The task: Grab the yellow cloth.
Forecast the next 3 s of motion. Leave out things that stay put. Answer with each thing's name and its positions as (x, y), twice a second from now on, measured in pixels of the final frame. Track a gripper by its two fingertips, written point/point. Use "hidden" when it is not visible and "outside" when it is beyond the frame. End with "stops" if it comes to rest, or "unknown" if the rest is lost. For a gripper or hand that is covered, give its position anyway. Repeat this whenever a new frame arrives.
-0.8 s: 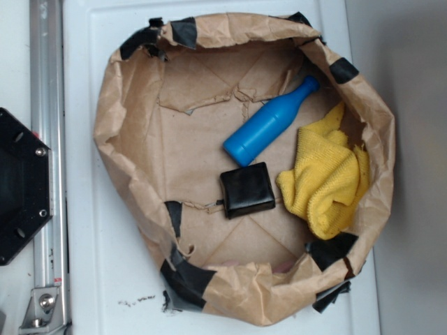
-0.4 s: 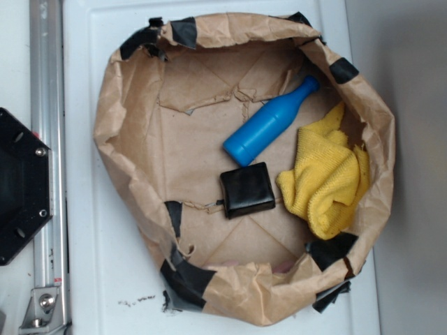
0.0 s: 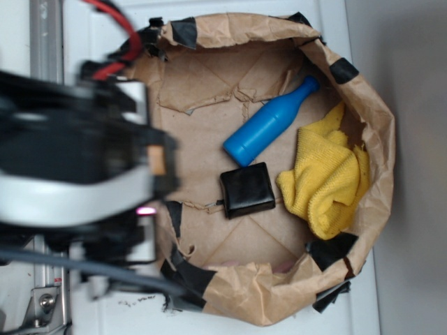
yellow cloth: (325, 177) (325, 177) (325, 177) (325, 178) (329, 178) (336, 174) (333, 162)
robot gripper: (136, 105)/(143, 241) (197, 117)/(196, 235) (258, 130)/(248, 228) (308, 148)/(292, 219) (313, 171)/(305, 198) (316, 157)/(312, 174) (311, 136)/(306, 154)

